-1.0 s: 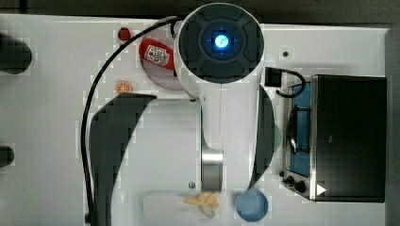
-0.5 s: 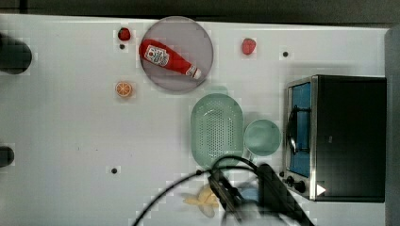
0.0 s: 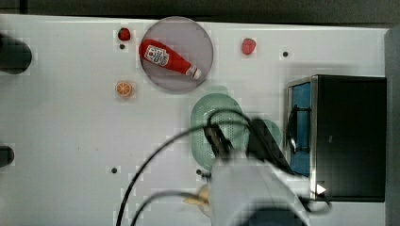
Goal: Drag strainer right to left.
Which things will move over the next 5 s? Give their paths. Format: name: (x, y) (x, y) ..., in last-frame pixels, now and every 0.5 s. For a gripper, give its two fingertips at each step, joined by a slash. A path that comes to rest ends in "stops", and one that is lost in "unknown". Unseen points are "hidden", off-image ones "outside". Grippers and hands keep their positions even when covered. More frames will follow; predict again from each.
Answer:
green oval strainer: (217, 130) (217, 130) (217, 130) (217, 130) (209, 130) (192, 129) (171, 131) (153, 131) (135, 131) (117, 130) (109, 130)
gripper: (238, 176)/(217, 138) (221, 160)/(210, 133) (215, 146)/(211, 121) (207, 148)/(205, 123) (190, 147)/(189, 122) (171, 146)/(170, 121) (151, 146)/(151, 121) (135, 149)/(135, 124) (119, 148)/(120, 123) (96, 142)/(98, 117) (85, 144)/(87, 118)

